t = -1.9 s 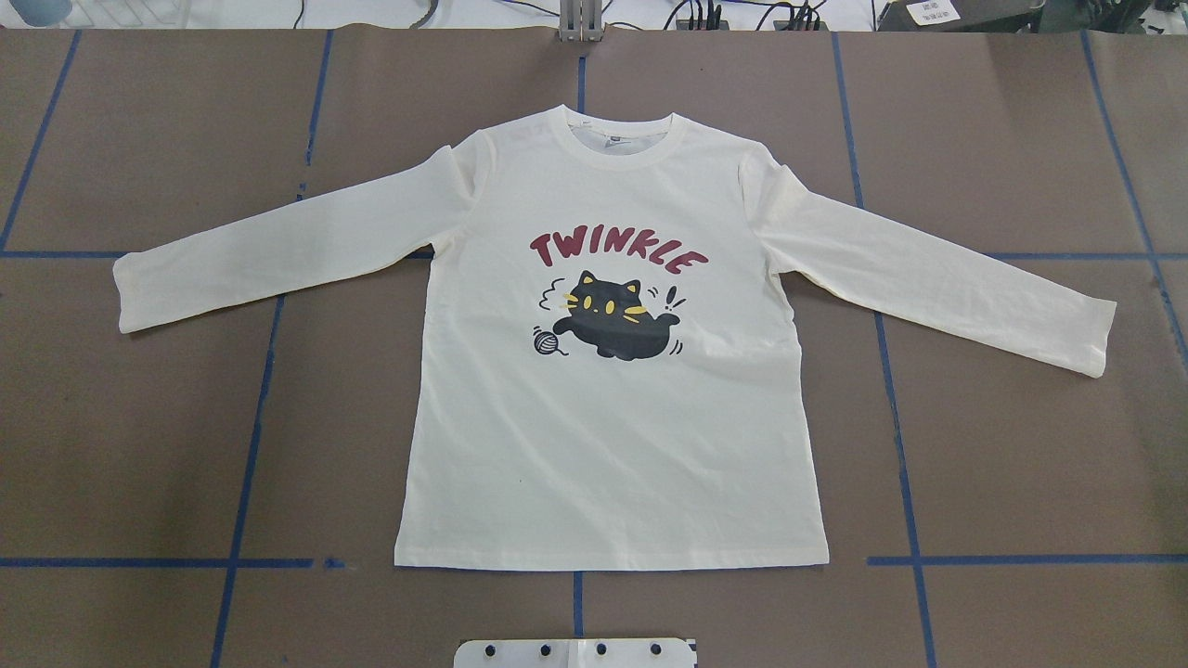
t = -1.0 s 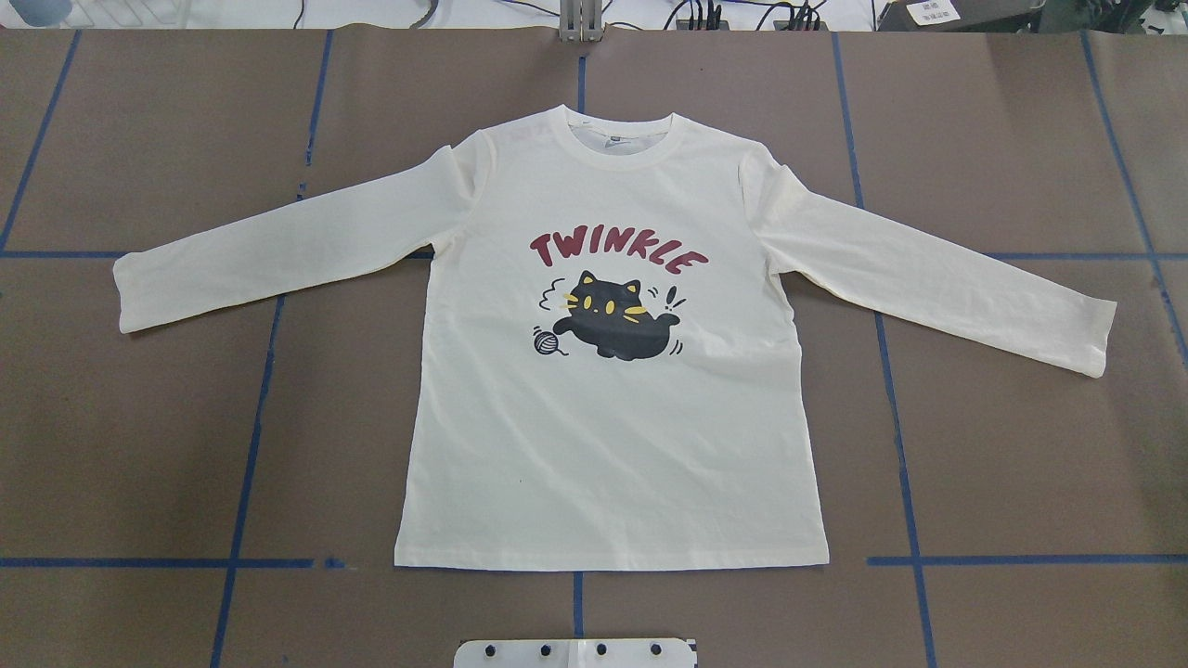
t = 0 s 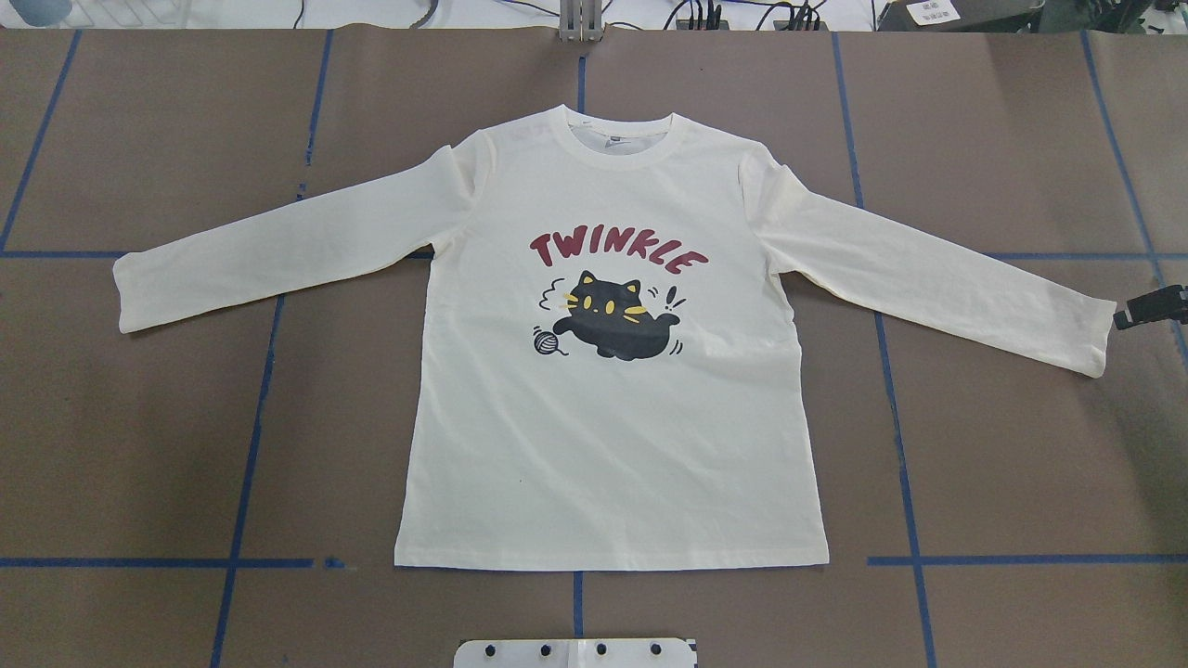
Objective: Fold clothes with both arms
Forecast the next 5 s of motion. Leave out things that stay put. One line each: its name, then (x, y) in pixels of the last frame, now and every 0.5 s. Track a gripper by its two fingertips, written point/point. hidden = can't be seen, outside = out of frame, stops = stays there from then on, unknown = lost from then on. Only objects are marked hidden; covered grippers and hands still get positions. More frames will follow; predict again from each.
white long-sleeve shirt: (613, 334) (613, 334) (613, 334) (613, 334) (611, 334) (602, 334) (592, 333) (579, 333) (569, 336) stops
robot's right gripper: (1121, 322)/(1180, 316) (1093, 338)/(1153, 331) (1088, 345)/(1147, 338) (1088, 342)/(1124, 337) (1090, 327)/(1092, 327) (1054, 290)/(1054, 290) (921, 205)/(921, 205) (668, 150)/(669, 151) (477, 231)/(479, 231) (426, 285)/(443, 286) (415, 294)/(485, 300)

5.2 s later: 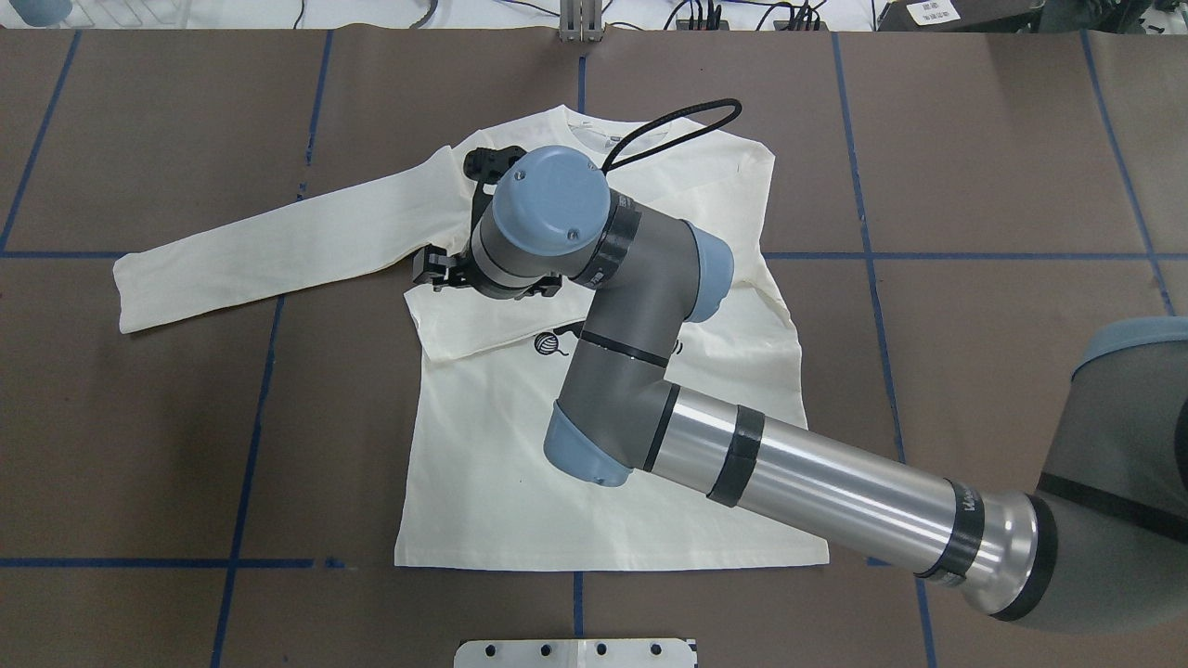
white long-sleeve shirt: (568, 338) (568, 338) (568, 338) (568, 338) (568, 338) (568, 338) (566, 338) (572, 338) (585, 341) (602, 348) (611, 354)
robot's left gripper: outside (55, 259)/(122, 254) (88, 283)/(154, 276) (86, 292)/(152, 285) (93, 298)/(154, 292) (118, 296)/(145, 293) (140, 290)/(141, 290) (176, 279)/(178, 278) (307, 207)/(309, 206) (544, 184)/(546, 183) (717, 258)/(719, 257)
robot's right gripper: (442, 284)/(515, 292) (611, 249)/(683, 258) (756, 248)/(830, 247) (809, 245)/(885, 243) (811, 245)/(887, 244) (810, 245)/(886, 244) (813, 246)/(889, 245) (861, 253)/(938, 250) (979, 273)/(1057, 264) (1022, 285)/(1099, 278) (1015, 283)/(1092, 278)

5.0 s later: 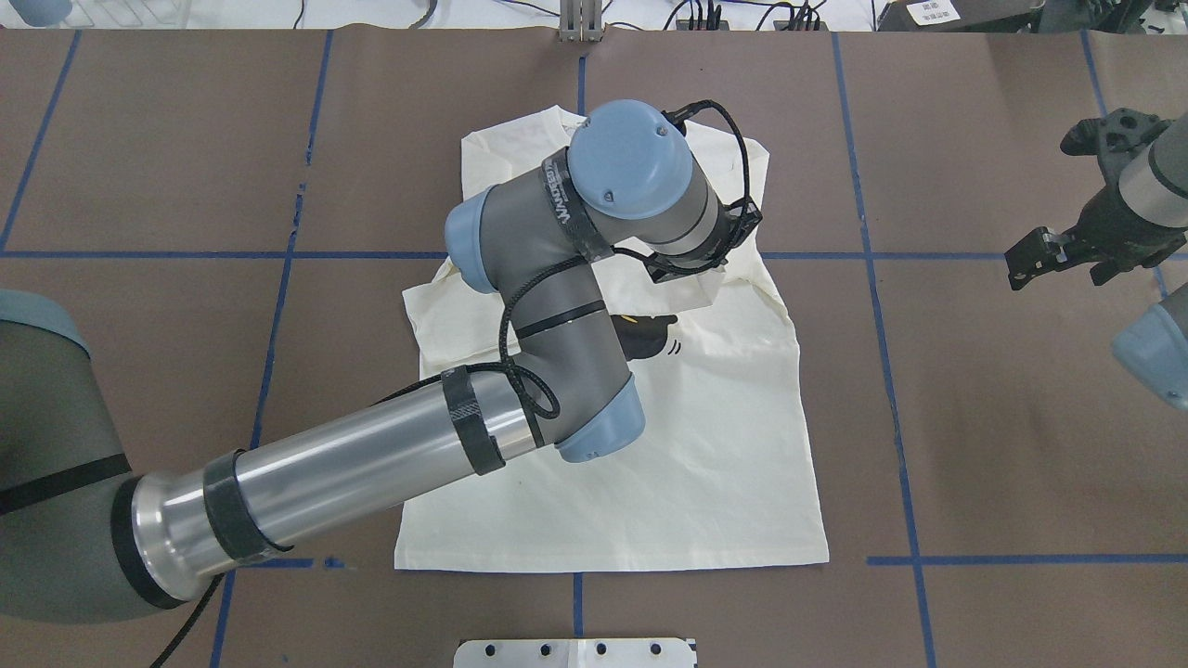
robot's left gripper: (719, 260)/(720, 259) (765, 296)/(770, 293) (716, 309)/(774, 287) (576, 315)/(648, 301) (461, 324)/(538, 318) (443, 326)/(521, 320) (442, 323)/(520, 317) (437, 325)/(515, 318) (426, 331)/(504, 324) (379, 420)/(449, 395) (386, 551)/(455, 520)
robot's right gripper: (1015, 283)/(1092, 278) (1006, 278)/(1082, 274) (979, 265)/(1053, 264) (892, 289)/(962, 297) (788, 423)/(858, 437) (777, 509)/(848, 521) (782, 526)/(849, 538) (796, 532)/(822, 537) (809, 531)/(810, 531) stops

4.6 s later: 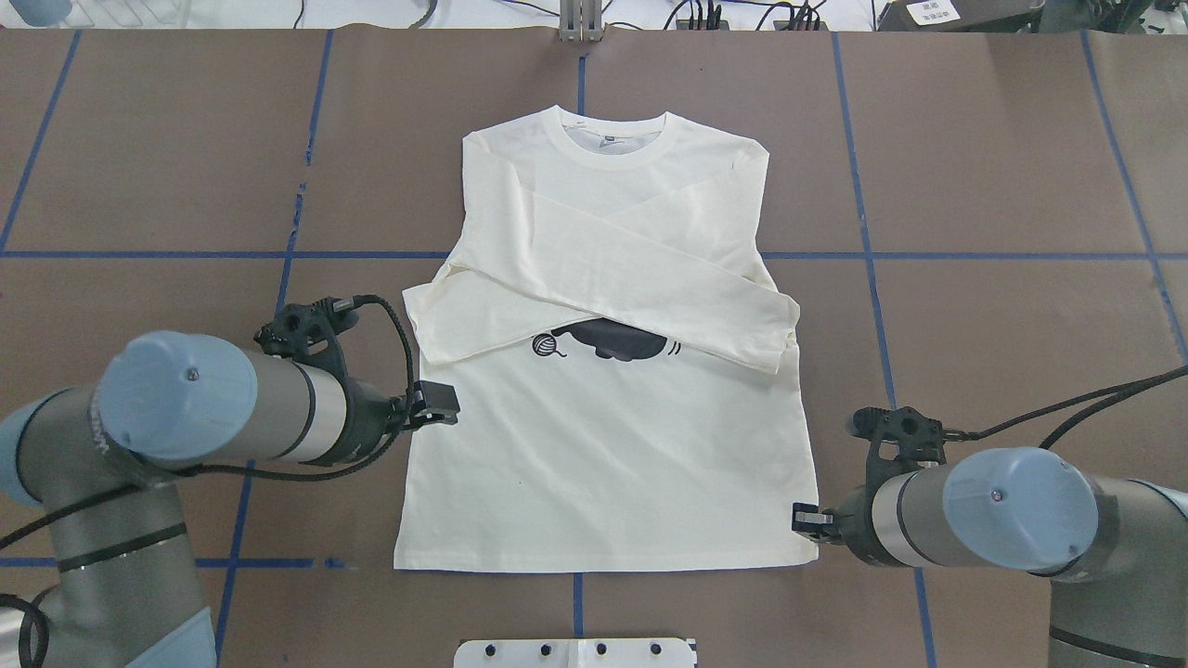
white long-sleeve shirt: (611, 354) (611, 354) (611, 354) (611, 354) (609, 356) (608, 359) (607, 374) (610, 435) (611, 453) (607, 408) (602, 343)
robot's left gripper: (382, 445)/(451, 418) (384, 561)/(453, 530) (378, 570)/(440, 542) (375, 567)/(430, 544) (388, 563)/(421, 548) (409, 555)/(412, 554) (403, 566)/(406, 565) (400, 653)/(403, 652) (404, 662)/(407, 661) (413, 510)/(416, 510) (394, 378)/(397, 377)
robot's right gripper: (815, 531)/(815, 531) (808, 528)/(809, 528) (806, 528)/(806, 528) (808, 528)/(808, 528) (807, 528)/(807, 528) (807, 528)/(808, 528) (824, 552)/(824, 552) (861, 616)/(862, 616) (860, 613)/(861, 613) (809, 447)/(809, 447) (798, 294)/(798, 294)

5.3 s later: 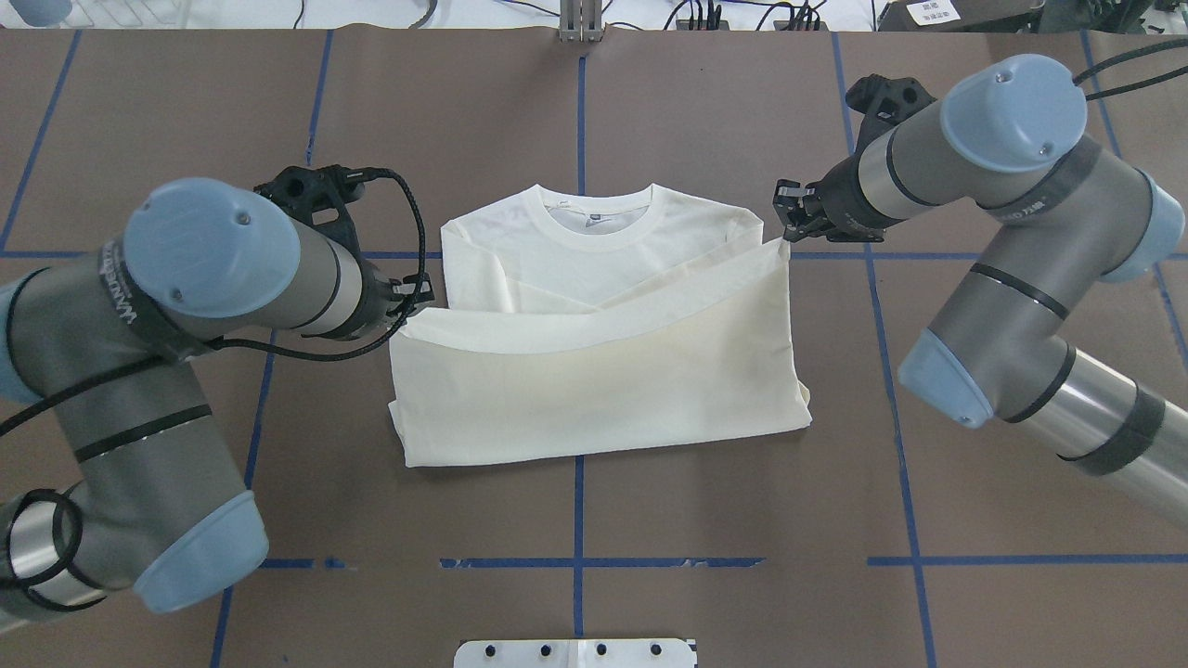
white long-sleeve shirt: (600, 328) (593, 314) (587, 299) (585, 296) (586, 297) (587, 299) (587, 299) (587, 299) (587, 299) (633, 337) (709, 446)
robot's left gripper: (396, 316)/(399, 315) (396, 232)/(399, 231) (393, 208)/(395, 207) (395, 202)/(398, 202) (397, 204)/(410, 201) (370, 212)/(428, 195) (369, 211)/(433, 192) (370, 209)/(435, 190) (372, 210)/(436, 190) (375, 212)/(439, 192) (403, 241)/(467, 218)
robot's right gripper: (789, 234)/(789, 234) (789, 203)/(790, 203) (785, 183)/(785, 183) (771, 170)/(772, 170) (762, 168)/(766, 169) (740, 190)/(785, 206) (767, 318)/(830, 333) (762, 367)/(824, 377) (779, 376)/(789, 378) (811, 438)/(814, 439) (835, 649)/(844, 648)

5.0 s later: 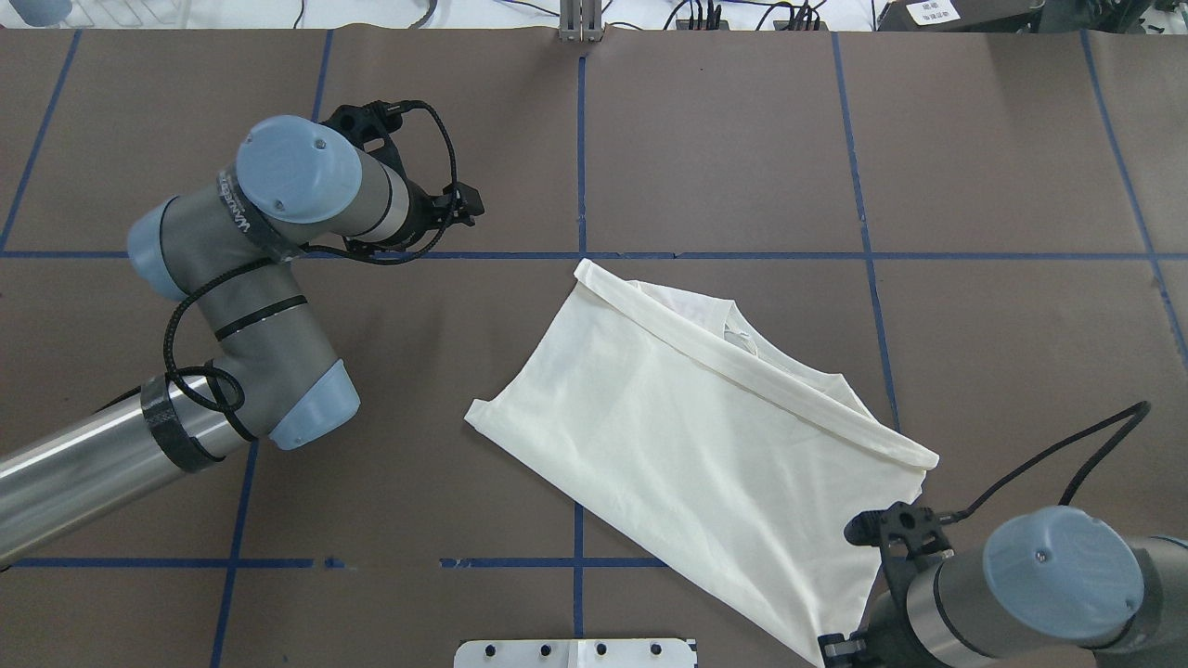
white long-sleeve shirt: (711, 449) (711, 449) (711, 449) (710, 448) (706, 442) (702, 435) (638, 377) (602, 323) (600, 312) stops
robot's left gripper: (404, 242)/(468, 219) (444, 321)/(507, 294) (474, 432)/(530, 398) (488, 448)/(534, 418) (501, 432)/(519, 420) (502, 385)/(504, 383) (480, 260)/(482, 259) (508, 165)/(510, 164) (518, 147)/(532, 140) (450, 120)/(505, 97) (403, 155)/(467, 133)
robot's right gripper: (835, 653)/(845, 652) (770, 625)/(833, 620) (749, 479)/(821, 485) (756, 450)/(827, 459) (757, 447)/(828, 457) (761, 446)/(833, 457) (763, 443)/(834, 454) (761, 433)/(832, 444) (763, 428)/(834, 440) (769, 423)/(840, 434) (718, 407)/(791, 412)

